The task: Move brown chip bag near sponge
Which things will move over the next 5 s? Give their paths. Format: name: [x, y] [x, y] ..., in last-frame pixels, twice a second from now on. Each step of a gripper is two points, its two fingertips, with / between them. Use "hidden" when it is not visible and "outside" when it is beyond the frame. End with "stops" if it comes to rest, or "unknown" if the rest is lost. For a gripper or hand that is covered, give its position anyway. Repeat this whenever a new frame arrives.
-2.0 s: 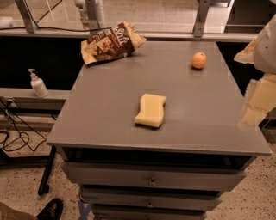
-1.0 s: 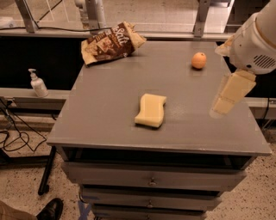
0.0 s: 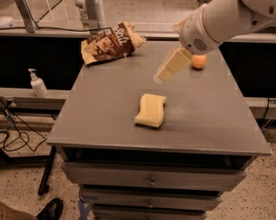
robot gripper: [157, 81]/[173, 28] [152, 80]/[169, 28] [136, 77]/[157, 27] [121, 70]/[140, 27] [113, 65]/[131, 28] [113, 61]/[129, 29] [119, 57]/[132, 31] [125, 51]/[135, 33] [130, 43]/[135, 36] [133, 40]/[136, 34] [132, 43]/[135, 37]

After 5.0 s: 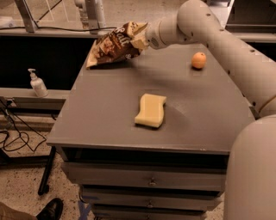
brown chip bag: [116, 46] [113, 52] [116, 58] [124, 65] [134, 70] [142, 74] [146, 76] [146, 79] [146, 81] [143, 82] [140, 82]
yellow sponge: [151, 110] [151, 110] [151, 110] [151, 110] [151, 110] [151, 110] [151, 110] [153, 115] [154, 118] stops
robot gripper: [132, 43]/[135, 37] [128, 49]/[132, 43] [133, 55]/[137, 48] [145, 59]/[148, 53] [158, 66]/[161, 59] [167, 71]/[170, 64] [170, 75]/[172, 67] [171, 77]/[173, 69] [170, 80]/[172, 72] [168, 84]/[171, 73] [166, 92]/[169, 71]

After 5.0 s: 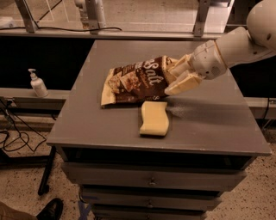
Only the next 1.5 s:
robot gripper: [166, 92]/[169, 71] [176, 99]/[176, 59] [185, 95]/[191, 47] [207, 75]/[234, 26]

